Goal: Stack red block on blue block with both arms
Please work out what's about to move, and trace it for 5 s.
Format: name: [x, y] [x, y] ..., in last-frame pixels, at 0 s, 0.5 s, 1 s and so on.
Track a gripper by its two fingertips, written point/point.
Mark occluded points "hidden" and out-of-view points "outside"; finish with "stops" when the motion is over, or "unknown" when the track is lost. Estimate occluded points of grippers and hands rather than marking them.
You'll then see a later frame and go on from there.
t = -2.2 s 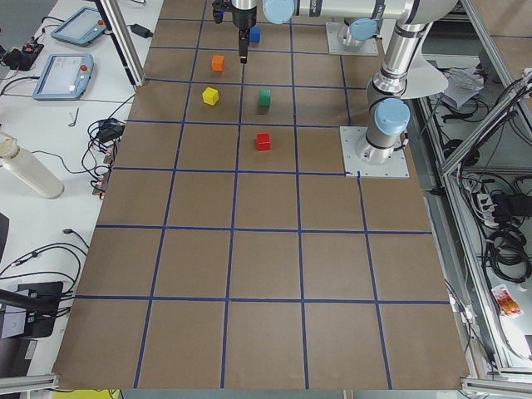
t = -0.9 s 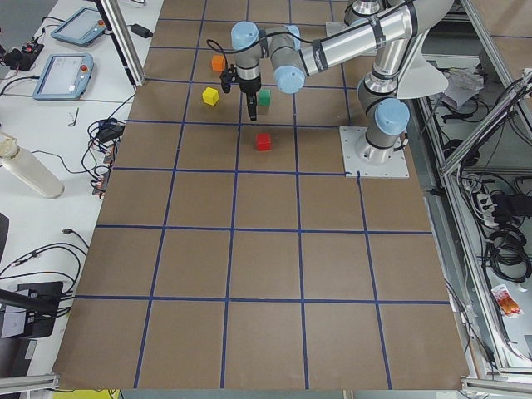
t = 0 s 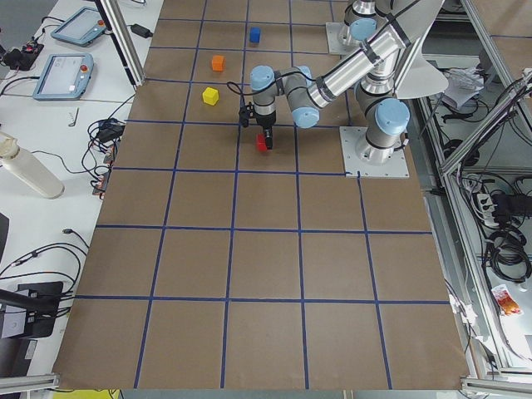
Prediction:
red block: [263, 142] [254, 140] [248, 102] [245, 73] [249, 75] stops
robot's left gripper: [270, 150]/[268, 135] [260, 145]/[259, 136] [246, 104]/[247, 94] [249, 72]/[249, 62] [253, 78]/[252, 70] [255, 81]/[254, 73] [250, 79]/[250, 66] [240, 74]/[238, 60] [240, 71]/[239, 56] [255, 73]/[254, 57] [261, 75]/[261, 58]
robot's right gripper: outside outside outside outside outside outside outside [252, 7]/outside [246, 39]/[252, 28] [245, 64]/[251, 53] [243, 69]/[250, 57]

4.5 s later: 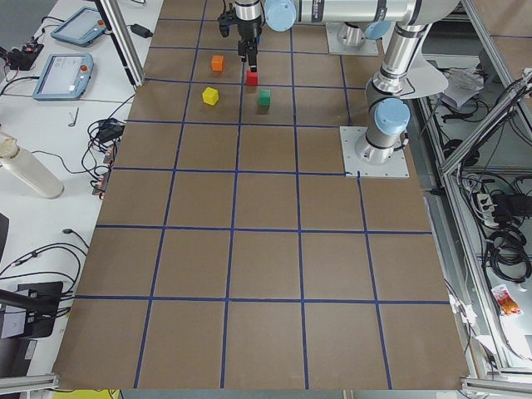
red block: [252, 78] [252, 78] [252, 78] [252, 78] [252, 78] [252, 78] [251, 73] [250, 64] hidden hidden hidden
robot's left gripper: [254, 73]/[253, 57] [261, 75]/[261, 58] stops
robot's right gripper: [245, 63]/[251, 52] [243, 69]/[250, 57] [242, 70]/[249, 59] [243, 76]/[249, 65] [246, 81]/[252, 69] [249, 84]/[254, 72] [249, 84]/[252, 76] [246, 71]/[250, 64] [255, 47]/[258, 41] [259, 38]/[261, 32] [254, 30]/[256, 24]

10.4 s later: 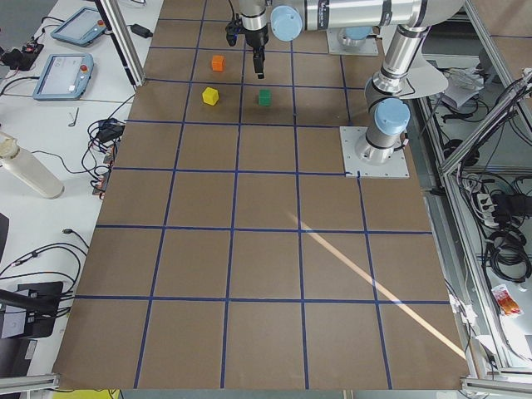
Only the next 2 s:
robot's left gripper: [262, 79]/[262, 62] [261, 79]/[261, 63] [258, 74]/[259, 57] [248, 68]/[249, 51] [248, 69]/[249, 53]
robot's right gripper: [248, 17]/[251, 7] outside outside outside outside

